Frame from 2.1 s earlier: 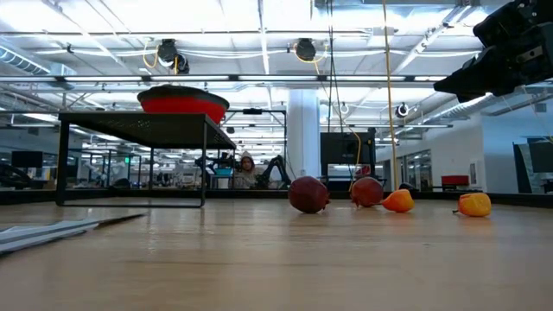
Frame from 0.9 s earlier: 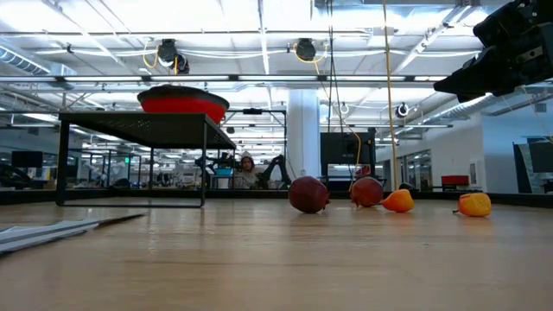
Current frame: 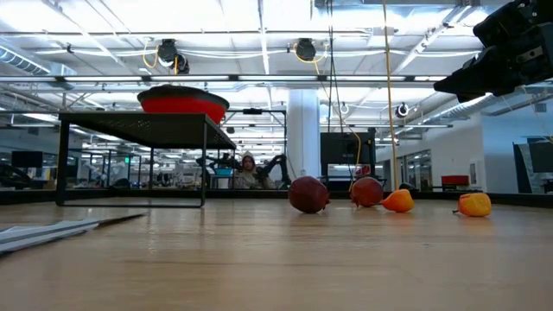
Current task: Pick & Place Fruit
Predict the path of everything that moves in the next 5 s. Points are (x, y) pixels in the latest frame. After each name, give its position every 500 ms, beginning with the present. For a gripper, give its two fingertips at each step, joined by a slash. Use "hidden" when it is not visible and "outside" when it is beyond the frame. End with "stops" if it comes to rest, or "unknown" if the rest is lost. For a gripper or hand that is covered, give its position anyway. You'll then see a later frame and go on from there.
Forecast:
brown kiwi: hidden hidden hidden hidden hidden (209, 46) (190, 50) (177, 56) (182, 69) (184, 74) hidden
robot's left gripper: outside outside outside outside (244, 36)/(268, 16) (190, 57)/(211, 48) (168, 51)/(185, 47) (167, 66)/(180, 65) (177, 76)/(188, 76) (181, 80)/(192, 79) (186, 98)/(196, 98)

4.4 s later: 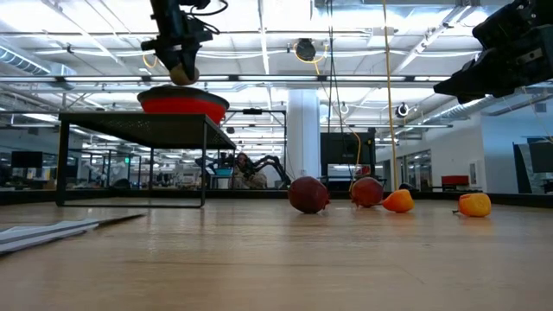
robot's left gripper: (181, 80)/(192, 79) (186, 95)/(196, 94) (174, 102)/(184, 102) (172, 115)/(182, 116) (173, 116)/(182, 117) (174, 116)/(186, 117) (174, 105)/(188, 106) (191, 65)/(209, 57) (203, 45)/(219, 29) (214, 22)/outside (228, 24)/outside

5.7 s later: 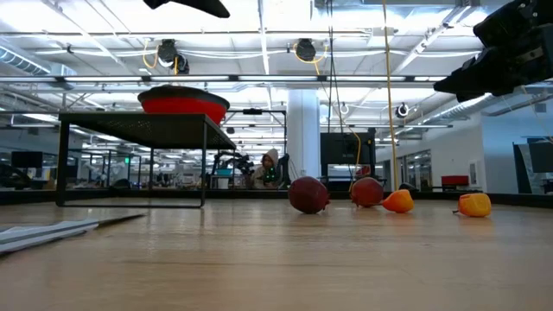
robot's left gripper: (230, 16)/outside (227, 16)/outside (190, 25)/outside (159, 35)/outside (140, 47)/(119, 7) (128, 47)/(97, 8) (122, 58)/(89, 23) (118, 74)/(86, 42) (117, 76)/(85, 42) (117, 76)/(87, 41) (121, 74)/(90, 47)
robot's right gripper: (435, 88)/(435, 88) (428, 73)/(428, 73) (409, 70)/(409, 70) (388, 63)/(388, 63) (362, 50)/(362, 50) (342, 63)/(342, 63) (334, 82)/(334, 82) (332, 110)/(332, 111) (342, 119)/(341, 121) (351, 124)/(348, 126) (359, 152)/(352, 151)

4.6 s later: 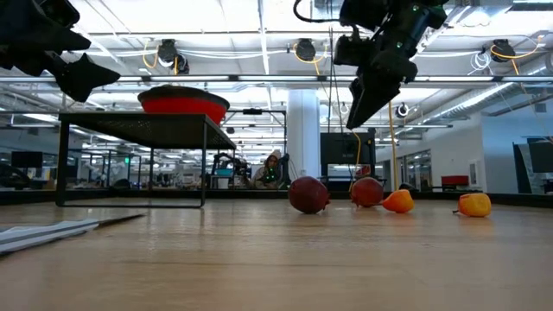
red pomegranate: (366, 192) (366, 192) (366, 192) (366, 192) (369, 192) (371, 192) (369, 192) (367, 192) (344, 167) (305, 115) (273, 41)
robot's left gripper: (118, 75)/(86, 42) (121, 74)/(90, 47) (112, 67)/(102, 59) (107, 64)/(105, 63) (107, 63)/(106, 63) (107, 63)/(106, 63) (107, 62)/(106, 61) (107, 62)/(106, 61) (121, 43)/(117, 36) (126, 33)/(115, 6) (131, 40)/outside
robot's right gripper: (354, 128)/(349, 129) (359, 152)/(352, 152) (361, 152)/(352, 152) (378, 174)/(364, 171) (386, 194)/(368, 188) (387, 204)/(371, 196) (378, 201)/(363, 193) (375, 200)/(365, 194) (350, 177)/(343, 174) (306, 118)/(303, 116) (268, 43)/(269, 49)

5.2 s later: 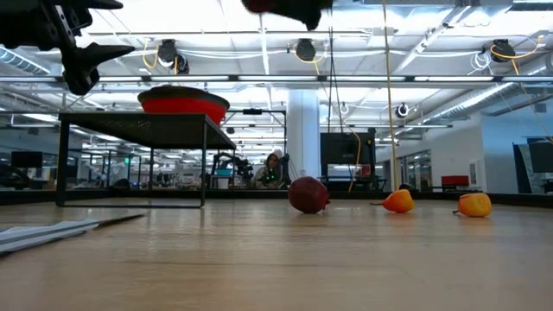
red pomegranate: (258, 1) hidden hidden hidden hidden (268, 0) (300, 0) (313, 0) stops
robot's left gripper: (133, 46)/(119, 3) (140, 42)/outside (153, 27)/outside (166, 6)/outside outside outside outside outside (305, 6)/outside (315, 4)/outside (315, 6)/outside
robot's right gripper: outside/(258, 6) outside outside outside outside outside outside outside outside stops

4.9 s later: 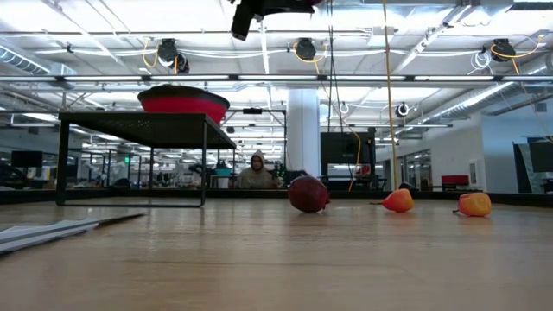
red pomegranate: (311, 0) (311, 0) (308, 0) (303, 13) (300, 22) (298, 21) (271, 26) (246, 40) (223, 58) (191, 60) (170, 79)
robot's left gripper: (315, 5)/outside (318, 1)/outside (318, 5)/outside (310, 30)/(321, 1) (306, 36)/(317, 10) (305, 34)/(314, 9) (275, 26)/(283, 5) (248, 48)/(258, 33) (232, 68)/(243, 58) (190, 69)/(204, 65) (170, 87)/(183, 86)
robot's right gripper: outside outside (318, 5)/(311, 8) (360, 49)/(351, 46) (388, 48)/(383, 49) (421, 32)/(421, 32) (445, 10)/(445, 10) outside (447, 3)/(446, 3) (452, 4)/(452, 4) (447, 3)/(447, 3)

